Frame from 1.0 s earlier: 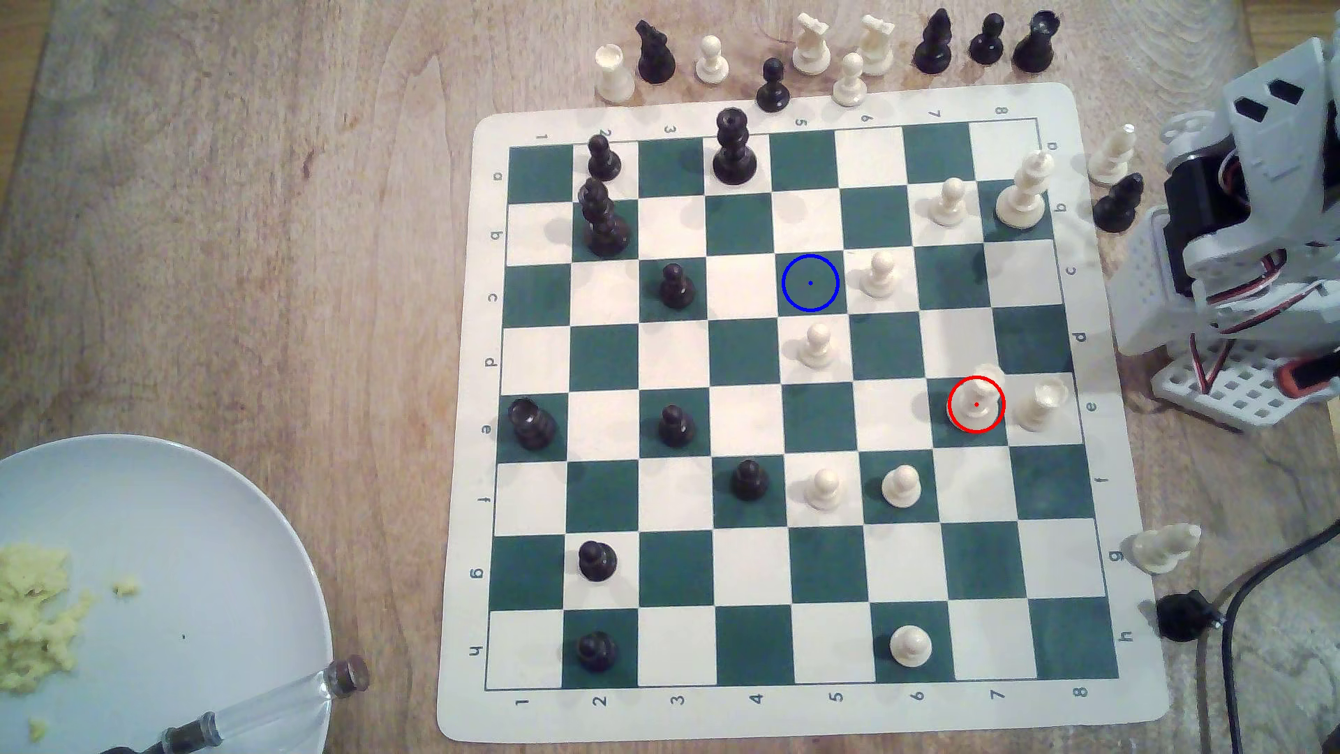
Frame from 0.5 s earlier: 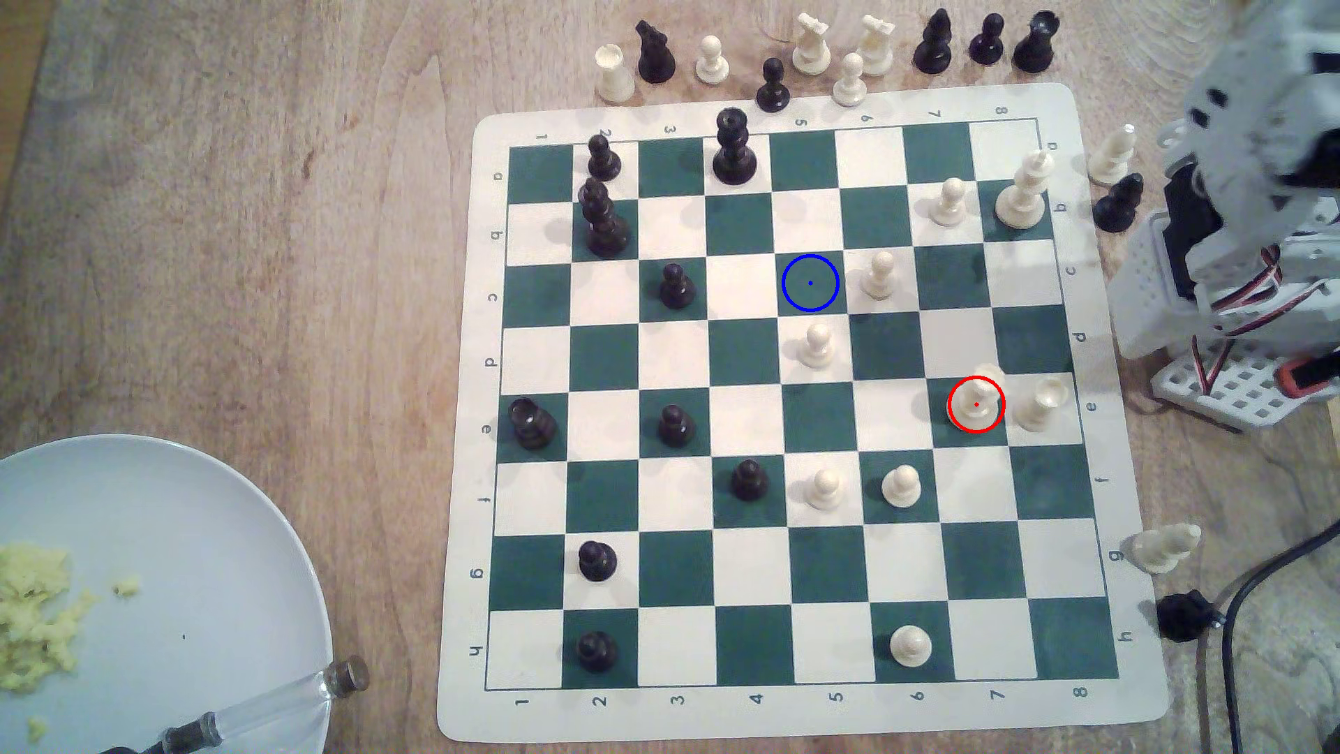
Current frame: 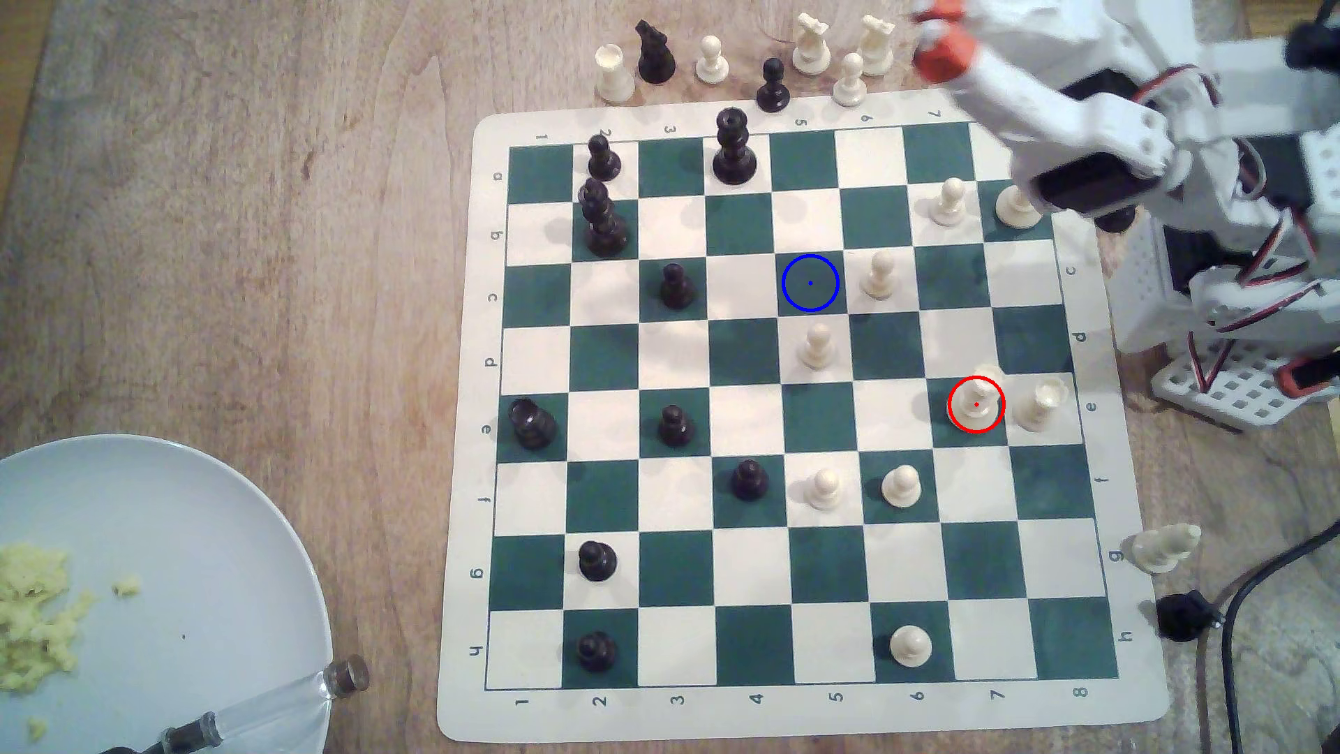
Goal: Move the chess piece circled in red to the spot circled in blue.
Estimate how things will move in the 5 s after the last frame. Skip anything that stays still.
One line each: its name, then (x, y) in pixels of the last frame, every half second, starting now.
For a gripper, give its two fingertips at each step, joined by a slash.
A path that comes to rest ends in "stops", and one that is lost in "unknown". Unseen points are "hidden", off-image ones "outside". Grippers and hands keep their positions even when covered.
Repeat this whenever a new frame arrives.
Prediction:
white chess bishop: (978, 398) (978, 398) (978, 398) (978, 398) (978, 398) (978, 398) (978, 398) (978, 398) (979, 395) (956, 375) (898, 330)
gripper: (901, 67)/(901, 67) (866, 181)/(866, 181) (935, 311)/(935, 311) (968, 350)/(960, 311) (977, 381)/(967, 336) (980, 399)/(969, 352) (985, 408)/(974, 367) (980, 411)/(973, 383) (983, 412)/(978, 396) (960, 398)/(957, 383) (887, 327)/(885, 312)

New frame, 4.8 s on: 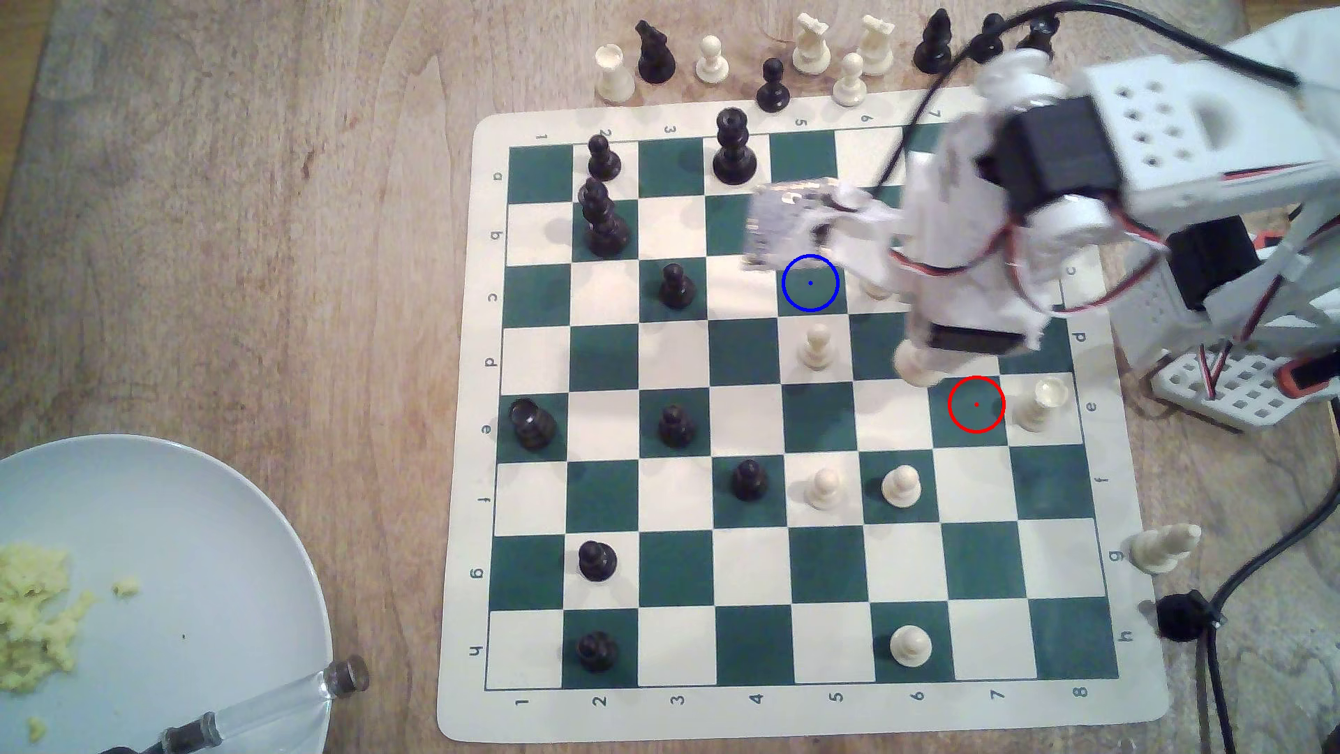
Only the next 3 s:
white chess bishop: (921, 350) (862, 301) (814, 264) stops
gripper: (933, 366)/(930, 351) (832, 273)/(833, 259) (805, 266)/(807, 252) (794, 284)/(796, 270) (797, 287)/(798, 273) (805, 280)/(810, 246) (858, 291)/(860, 247)

